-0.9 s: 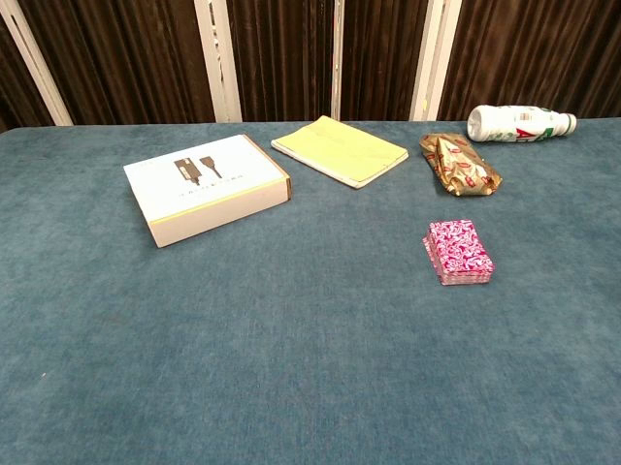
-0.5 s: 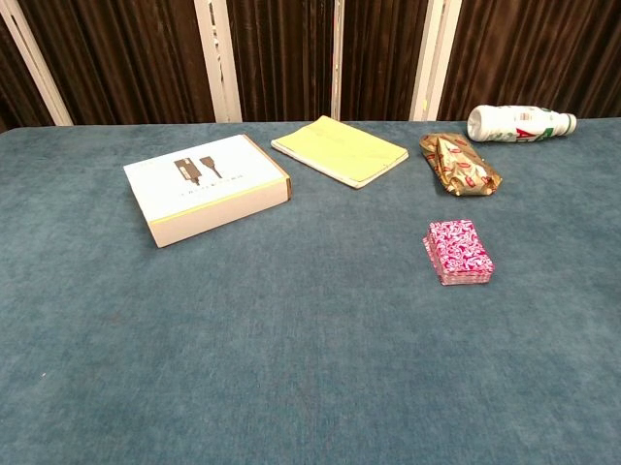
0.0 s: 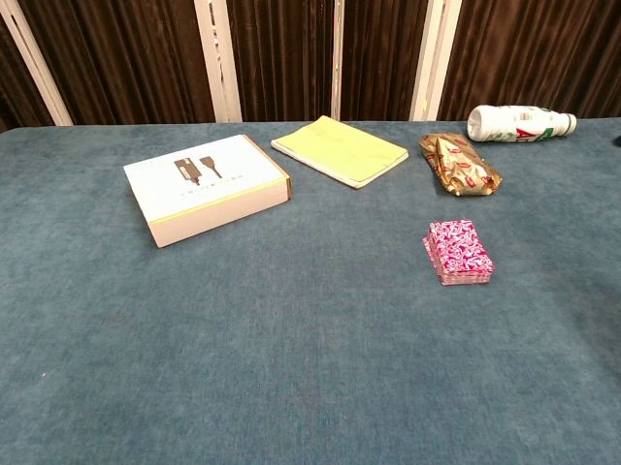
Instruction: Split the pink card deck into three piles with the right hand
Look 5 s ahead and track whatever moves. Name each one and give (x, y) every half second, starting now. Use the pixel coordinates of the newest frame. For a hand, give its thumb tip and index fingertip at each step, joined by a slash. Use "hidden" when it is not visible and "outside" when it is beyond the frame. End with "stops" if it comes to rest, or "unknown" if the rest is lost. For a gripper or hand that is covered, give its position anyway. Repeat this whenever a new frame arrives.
thin stack of pink cards: (460, 247) (460, 247) (460, 247) (460, 247) (460, 247) (465, 252) (467, 249) (487, 241) (538, 243) (545, 262) (545, 262)
right robot hand: (619, 228)/(614, 141) (505, 271)/(466, 186) (470, 272)/(436, 196) (458, 277)/(425, 209) (465, 281)/(434, 216) (469, 283)/(443, 227) (469, 279)/(445, 226) (491, 271)/(465, 217) (544, 272)/(515, 215) (556, 285)/(519, 217) (537, 282)/(497, 211)

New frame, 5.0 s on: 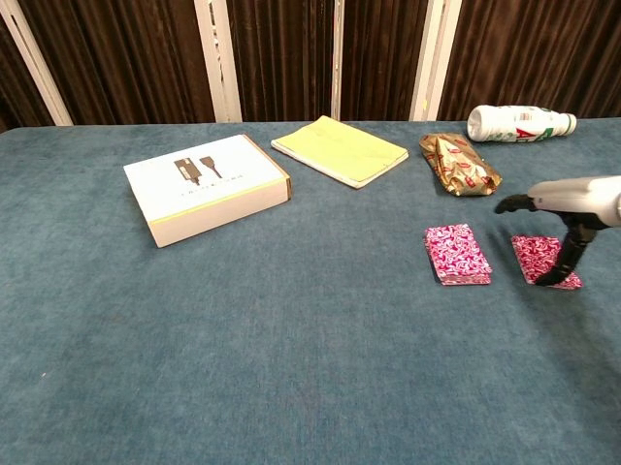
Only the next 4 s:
thick stack of pink cards: (457, 254) (457, 254) (457, 258) (461, 250) (444, 264) (413, 294) (398, 315) (397, 321) (397, 321)
right robot hand: (537, 282)/(497, 211) (479, 290)/(441, 221) (464, 287)/(438, 232) (467, 281)/(441, 224) (453, 299)/(423, 236) (424, 333)/(389, 263) (419, 358)/(372, 278) (448, 351)/(394, 264) (523, 277)/(467, 187)

